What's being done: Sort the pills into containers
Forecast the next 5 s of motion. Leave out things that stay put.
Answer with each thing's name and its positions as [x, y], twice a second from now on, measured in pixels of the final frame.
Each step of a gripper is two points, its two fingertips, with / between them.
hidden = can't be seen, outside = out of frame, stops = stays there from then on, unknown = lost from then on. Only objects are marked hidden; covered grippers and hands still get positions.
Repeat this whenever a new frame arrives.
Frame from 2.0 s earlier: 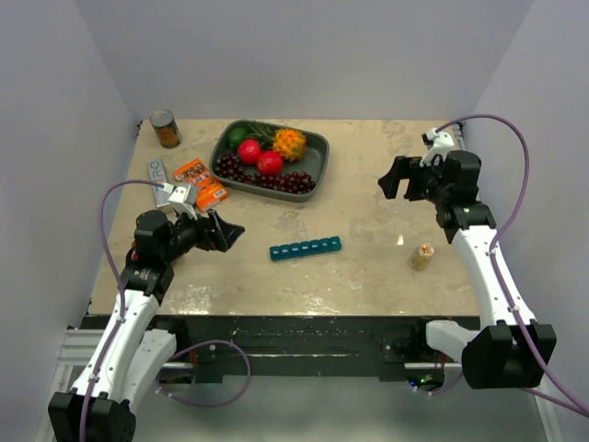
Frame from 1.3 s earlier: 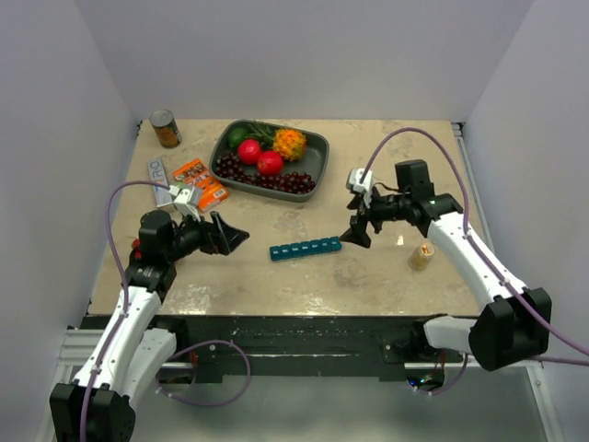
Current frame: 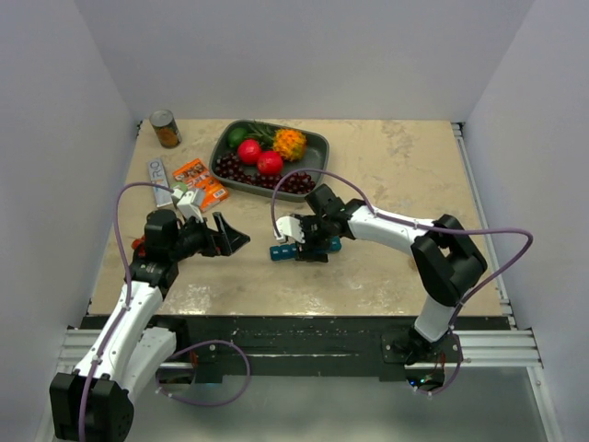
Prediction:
teal weekly pill organizer: [306, 249] [306, 250] [304, 250] [298, 248] [296, 252] [296, 255] stops
robot's left gripper: [227, 236]/[248, 237] [229, 244]/[249, 242] [235, 253]/[252, 249] [251, 260]/[265, 255] [260, 259]/[272, 254] [269, 262]/[272, 261] [270, 264]/[273, 263] [269, 269]/[272, 267] stops
robot's right gripper: [308, 260]/[305, 235] [307, 257]/[304, 241] [305, 255]/[302, 243] [298, 253]/[297, 239] [298, 258]/[296, 245] [298, 261]/[296, 248] [301, 259]/[300, 247] [303, 246]/[305, 227] [301, 273]/[296, 243] [300, 265]/[298, 239] [301, 256]/[302, 236]

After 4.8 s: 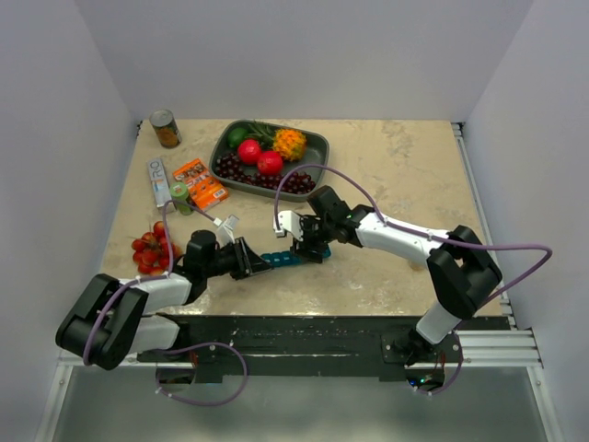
robot's left gripper: [269, 268]/[272, 267] [268, 269]/[272, 267] [270, 272]/[273, 271] [271, 273]/[274, 272] [269, 261]/[282, 256] [253, 250]/[272, 246] [244, 231]/[259, 232] [276, 243]/[276, 243] [281, 248]/[281, 248] stops
robot's right gripper: [302, 257]/[302, 237] [300, 252]/[302, 234] [297, 236]/[301, 219] [301, 236]/[307, 216] [324, 218]/[338, 188] [337, 216]/[351, 187] [334, 226]/[338, 218] [324, 237]/[325, 235] [323, 239]/[324, 238] [322, 232]/[323, 230] [329, 244]/[329, 242]

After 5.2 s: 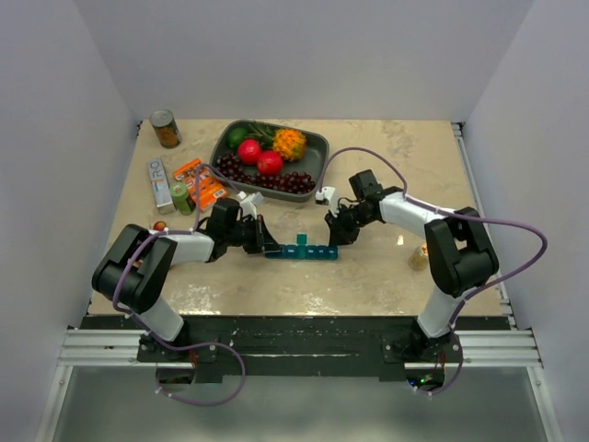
pill bottle with green cap: [182, 198] [182, 198] [182, 198] [182, 198] [182, 198] [182, 198] hidden [182, 198] [182, 198] [182, 198] [212, 212]
robot's left gripper: [281, 248]/[281, 248] [281, 248]/[281, 248] [281, 249]/[281, 249] [281, 249]/[281, 249] [281, 249]/[281, 249] [277, 242]/[285, 242] [232, 194]/[258, 196] [172, 194]/[202, 188] [168, 193]/[193, 188] [171, 193]/[188, 191] [194, 208]/[210, 205]
robot's right gripper: [331, 245]/[332, 243] [328, 239]/[329, 236] [326, 253]/[326, 250] [326, 249]/[327, 246] [330, 251]/[330, 248] [332, 246]/[333, 239] [337, 243]/[340, 220] [337, 240]/[341, 217] [337, 242]/[341, 218] [337, 242]/[340, 218] [338, 255]/[334, 224]

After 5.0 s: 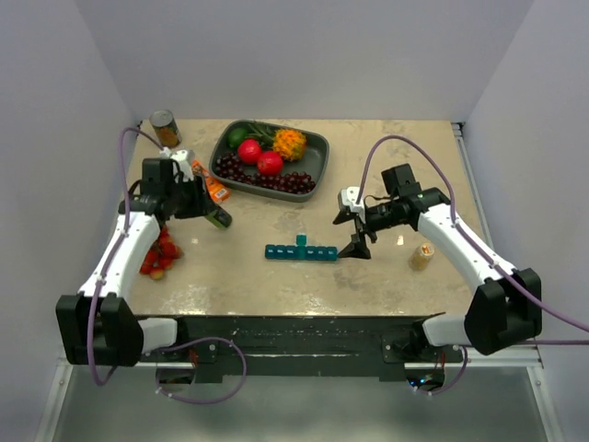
pill bottle with green cap: [215, 214] [251, 218] [287, 223] [314, 231] [320, 246] [320, 251] [320, 251] [321, 244] [322, 237] [324, 240] [325, 253]
robot's left gripper: [200, 210]/[216, 208] [290, 223]/[300, 228] [298, 218]/[309, 222] [295, 219]/[309, 226] [278, 229]/[287, 266] [306, 234]/[309, 270] [311, 238]/[315, 263] [307, 239]/[316, 252] [298, 240]/[311, 230] [282, 234]/[300, 254] [307, 243]/[311, 278]
robot's right gripper: [337, 255]/[333, 224] [313, 247]/[311, 216] [313, 251]/[314, 226] [314, 249]/[314, 233] [325, 265]/[321, 247] [325, 268]/[321, 250] [325, 268]/[321, 250] [323, 264]/[321, 247] [321, 251]/[321, 234] [327, 256]/[327, 238] [330, 268]/[326, 250]

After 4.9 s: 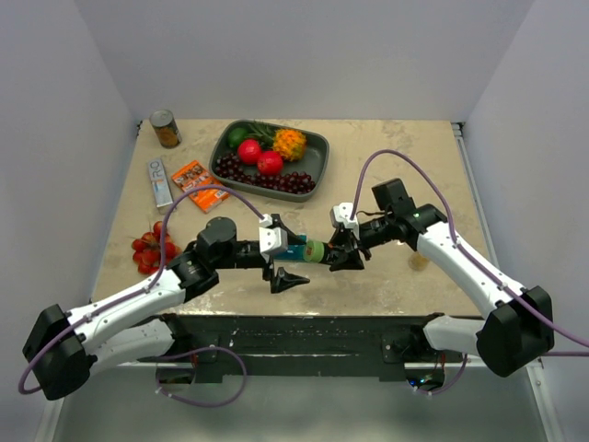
robot's left gripper: [306, 243]/[310, 279] [312, 240]/[315, 273] [313, 244]/[316, 262] [307, 245]/[319, 243] [289, 240]/[306, 240] [269, 229]/[286, 257] [285, 229]/[295, 266] [291, 230]/[298, 268] [303, 236]/[307, 272] [311, 232]/[315, 265] [312, 239]/[317, 255]

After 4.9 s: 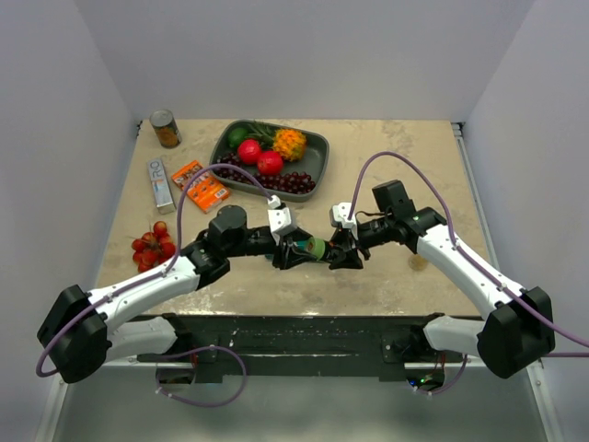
robot's left gripper: [313, 240]/[316, 255] [309, 246]/[319, 248] [300, 247]/[317, 242] [271, 238]/[290, 257] [277, 219]/[290, 255] [291, 223]/[298, 261] [307, 230]/[310, 266] [312, 234]/[314, 264] [315, 243]/[317, 252] [313, 251]/[313, 251] [301, 243]/[314, 245]

